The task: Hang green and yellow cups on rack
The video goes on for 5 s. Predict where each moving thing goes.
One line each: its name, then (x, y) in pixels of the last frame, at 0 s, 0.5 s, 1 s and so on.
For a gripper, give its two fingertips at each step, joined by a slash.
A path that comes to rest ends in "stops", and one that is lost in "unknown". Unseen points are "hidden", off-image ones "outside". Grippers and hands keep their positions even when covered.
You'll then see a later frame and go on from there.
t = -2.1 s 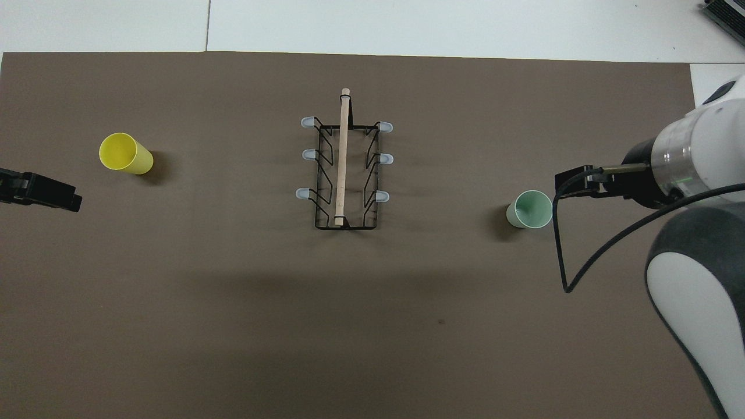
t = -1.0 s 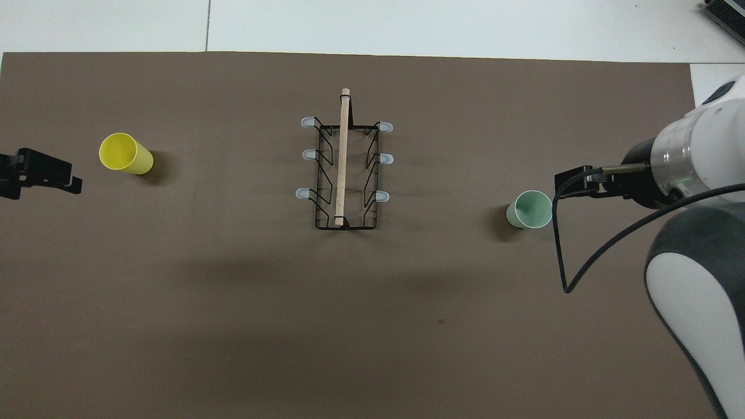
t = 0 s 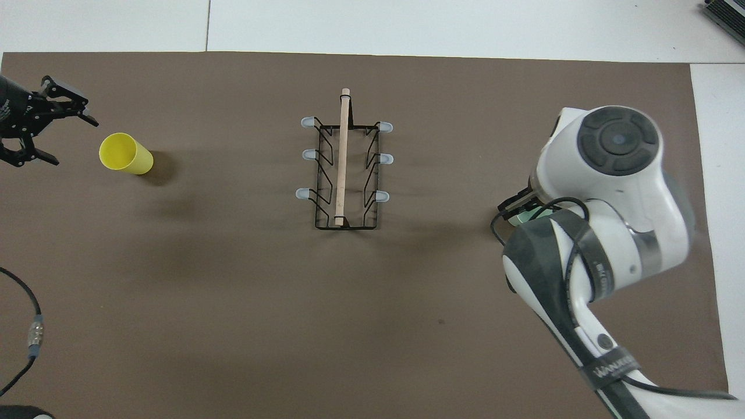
yellow cup: (126, 154) (126, 154) (126, 154) (126, 154) (126, 154) (126, 154) (137, 150) (134, 125) (123, 98) (108, 88) (107, 90)
robot's left gripper: (91, 123)/(54, 159) (82, 114)/(60, 154) (84, 117)/(78, 158) (98, 131)/(102, 170) (116, 139)/(130, 173) (125, 146)/(144, 176) (139, 139)/(158, 169) (139, 115)/(155, 140) (119, 82)/(136, 111) (107, 72)/(123, 102) (94, 67)/(109, 100)
robot's right gripper: (561, 185)/(516, 207) (544, 179)/(512, 212) (536, 180)/(512, 217) (537, 180)/(516, 219) (529, 181)/(511, 221) (521, 183)/(507, 221) (519, 189)/(510, 227) (523, 192)/(514, 231) (528, 193)/(520, 231) (534, 198)/(530, 225) (534, 192)/(529, 219)

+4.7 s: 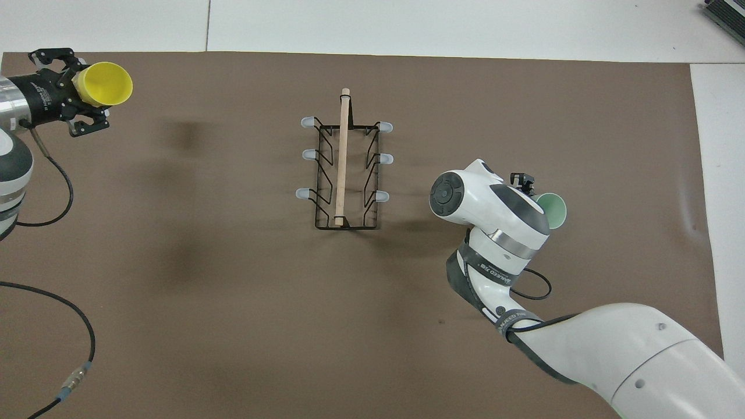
yellow cup: (102, 85) (110, 93) (122, 103) (149, 114) (160, 110) (188, 115) (220, 125) (249, 142) (264, 156) (278, 175) (289, 190)
green cup: (545, 212) hidden hidden (447, 173) (440, 129) (416, 145) (386, 168) (373, 181) (369, 186) stops
robot's left gripper: (95, 67)/(111, 99) (91, 66)/(106, 100) (125, 77)/(127, 113) (151, 84)/(137, 117) (159, 78)/(136, 105) (182, 81)/(153, 103) (223, 104)/(192, 122) (251, 118)/(222, 138) (270, 138)/(243, 158) (292, 157)/(266, 176) (298, 170)/(273, 190)
robot's right gripper: (535, 198)/(531, 224) (524, 189)/(514, 217) (483, 187)/(466, 216) (446, 155)/(424, 184) (434, 110)/(414, 140) (420, 118)/(398, 147) (383, 144)/(360, 172) (368, 160)/(345, 186) (369, 164)/(346, 189) stops

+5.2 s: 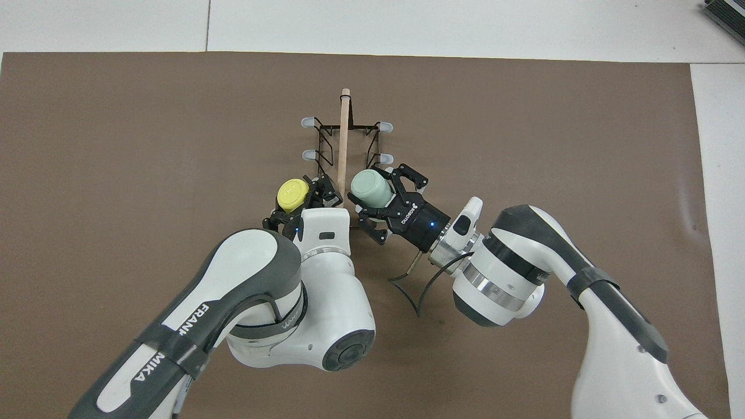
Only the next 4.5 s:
robot's left gripper: (304, 176)/(279, 195) (314, 175)/(280, 202) (310, 158)/(272, 187) (271, 144)/(224, 164) (212, 147)/(160, 156) (132, 166)/(76, 164) (83, 170)/(22, 164) (86, 183)/(24, 176) (86, 199)/(25, 192) (86, 200)/(24, 193)
robot's right gripper: (368, 168)/(349, 193) (382, 149)/(350, 186) (381, 138)/(346, 178) (398, 125)/(369, 174) (431, 119)/(416, 172) (485, 147)/(478, 198) (553, 168)/(536, 211) (599, 192)/(564, 222) (613, 225)/(560, 237) (625, 204)/(573, 212)

